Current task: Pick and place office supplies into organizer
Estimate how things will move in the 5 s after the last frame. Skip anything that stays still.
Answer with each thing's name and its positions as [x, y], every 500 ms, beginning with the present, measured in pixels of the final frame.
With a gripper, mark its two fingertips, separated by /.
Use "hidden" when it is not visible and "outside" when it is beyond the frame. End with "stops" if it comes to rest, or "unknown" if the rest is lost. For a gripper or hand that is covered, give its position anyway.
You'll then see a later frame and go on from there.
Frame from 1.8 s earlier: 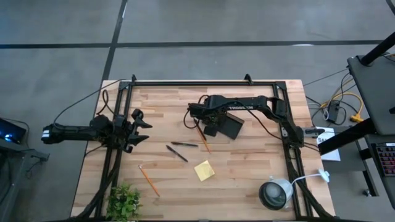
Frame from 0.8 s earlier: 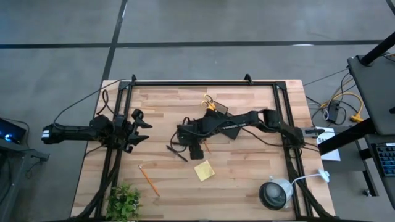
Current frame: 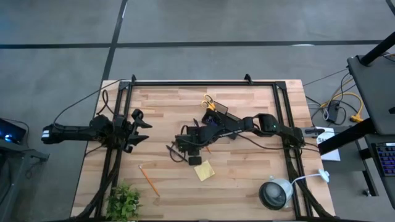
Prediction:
black pen: [185, 144] [186, 138] [193, 127] [204, 115] [212, 104] [215, 100] hidden hidden [217, 111] stops
robot's right gripper: [190, 148]/[190, 145] [192, 147]/[192, 146] [199, 115]/[199, 115] [215, 111]/[215, 111] [213, 110]/[213, 110] [219, 108]/[219, 108] [213, 109]/[218, 106] [190, 147]/[190, 140] [183, 159]/[182, 152] [181, 158]/[181, 153] [184, 158]/[185, 156]

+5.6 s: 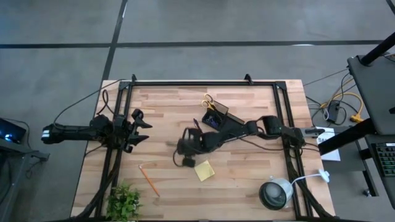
black pen: [180, 146] [198, 115] [217, 104] [218, 99] [216, 101] [216, 103] [218, 104] stops
robot's right gripper: [185, 148]/[185, 147] [206, 119]/[206, 118] [223, 114]/[224, 113] [219, 107]/[220, 107] [217, 108]/[218, 107] [218, 110]/[219, 109] [220, 111]/[225, 108] [214, 112]/[217, 108] [201, 139]/[204, 135] [198, 133]/[202, 130] [198, 134]/[201, 131]

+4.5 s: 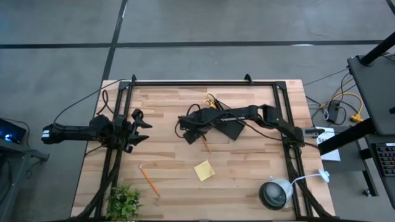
black pen: [200, 129] [200, 129] [199, 129] [197, 129] [196, 129] [196, 129] [195, 129] [193, 127] [205, 111] [218, 100] [220, 101]
robot's right gripper: [198, 133]/[202, 130] [198, 134]/[201, 131] [198, 135]/[200, 133] [197, 133]/[198, 132] [196, 125]/[196, 125] [195, 132]/[199, 129] [196, 133]/[198, 131] [195, 131]/[195, 131] [201, 105]/[202, 105] [221, 102]/[221, 102] [222, 101]/[224, 101]

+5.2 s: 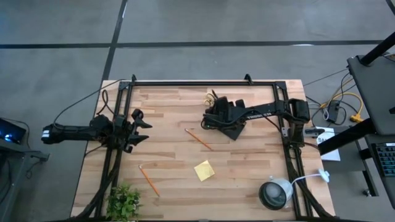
robot's left gripper: [152, 127]/[149, 135] [152, 127]/[149, 135] [152, 127]/[149, 135] [147, 124]/[142, 131] [126, 117]/[117, 123] [157, 118]/[155, 122] [175, 128]/[175, 130] [183, 128]/[182, 133] [184, 128]/[183, 133] [187, 126]/[186, 131] [188, 126]/[187, 130]
robot's right gripper: [221, 103]/[225, 102] [213, 115]/[218, 111] [211, 146]/[213, 141] [213, 153]/[215, 150] [213, 152]/[214, 150] [215, 152]/[216, 150] [217, 153]/[218, 152] [213, 154]/[213, 152] [211, 154]/[211, 154] [212, 150]/[212, 150] [210, 149]/[210, 149]

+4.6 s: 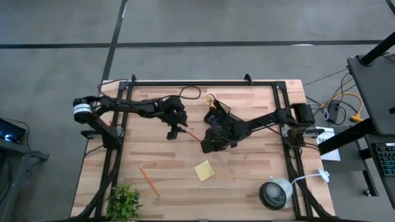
robot's right gripper: [211, 150]/[211, 150] [210, 149]/[210, 149] [212, 149]/[212, 149] [211, 149]/[211, 149] [210, 149]/[210, 149] [210, 150]/[210, 150] [210, 148]/[210, 148] [212, 149]/[212, 149] [210, 148]/[210, 148] [198, 155]/[199, 154] [203, 157]/[204, 156]

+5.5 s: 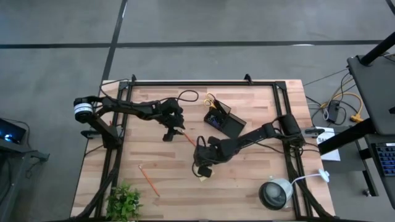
orange pencil: [194, 144] [194, 144] [194, 145] [193, 146] [192, 147] [192, 146] [191, 144] [190, 139] [186, 134] stops
robot's left gripper: [186, 129]/[184, 133] [186, 129]/[184, 133] [186, 129]/[184, 133] [186, 129]/[184, 133] [183, 131]/[181, 135] [181, 135]/[179, 139] [181, 135]/[181, 137] [178, 132]/[178, 132] [180, 114]/[180, 114] [176, 125]/[176, 126] [177, 127]/[176, 129]
robot's right gripper: [202, 158]/[203, 156] [202, 157]/[203, 155] [205, 156]/[205, 155] [205, 155]/[205, 154] [205, 154]/[205, 154] [205, 153]/[205, 153] [205, 153]/[205, 153] [205, 147]/[205, 147] [227, 131]/[227, 131] [204, 139]/[205, 138] [204, 136]/[204, 135]

